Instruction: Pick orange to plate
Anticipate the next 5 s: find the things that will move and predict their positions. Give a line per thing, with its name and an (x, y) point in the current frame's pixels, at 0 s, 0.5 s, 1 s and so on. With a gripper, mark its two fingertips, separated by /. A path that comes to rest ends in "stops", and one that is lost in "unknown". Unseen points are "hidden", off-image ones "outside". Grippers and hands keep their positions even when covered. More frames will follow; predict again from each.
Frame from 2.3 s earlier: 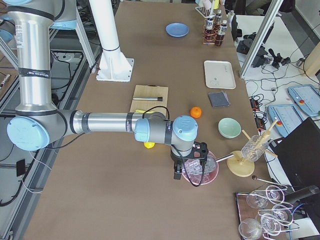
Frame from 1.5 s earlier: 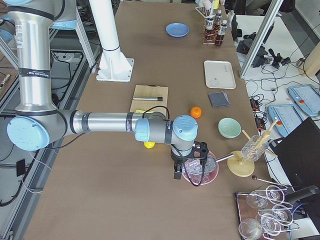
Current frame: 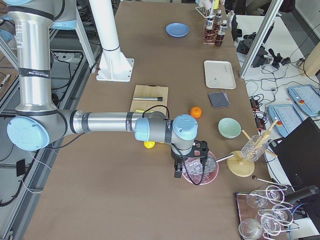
blue plate: (177, 29) (177, 29) (177, 29) (177, 29) (177, 29) (177, 29) (177, 29) (177, 29) (178, 29) (179, 26) (181, 24)
robot's left gripper: outside outside outside outside (185, 4)/(182, 8) (181, 16)/(179, 19) (179, 20)/(177, 22) (178, 22)/(177, 24) (178, 23)/(177, 24) (177, 24)/(177, 24) (181, 20)/(181, 20)
robot's right gripper: (179, 156)/(177, 174) (180, 154)/(179, 172) (186, 143)/(187, 161) (187, 134)/(190, 150) (186, 123)/(188, 138) (188, 112)/(189, 125) (189, 106)/(190, 119) stops

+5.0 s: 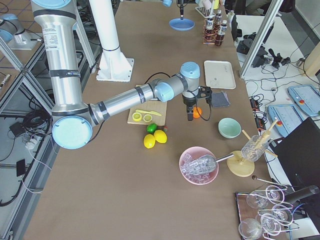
blue plate: (182, 24) (180, 41) (179, 58) (178, 67) (178, 70) stops
robot's left gripper: (182, 20)/(182, 20) (182, 33)/(182, 33) (179, 51)/(179, 52) (177, 60)/(177, 60) (178, 60)/(179, 61) (186, 36)/(186, 40) (190, 9)/(188, 12) outside outside stops
robot's right gripper: (190, 107)/(190, 120) (190, 107)/(190, 120) (190, 107)/(191, 120) (190, 107)/(191, 120) (190, 107)/(190, 120) (189, 106)/(190, 119) (193, 101)/(193, 113) (195, 99)/(196, 110) (198, 103)/(199, 114) (196, 106)/(197, 117) (195, 108)/(196, 118)

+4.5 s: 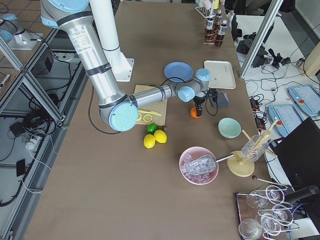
orange: (196, 112) (196, 112) (191, 98) (185, 82) (180, 69) stops
robot's right gripper: (196, 106)/(197, 117) (195, 108)/(196, 118) (196, 98)/(196, 106) (188, 74)/(185, 80) (180, 66)/(177, 72) (180, 67)/(177, 73) (185, 65)/(182, 72) (196, 75)/(194, 84) (197, 106)/(200, 118) (185, 143)/(189, 159) (177, 156)/(180, 174)

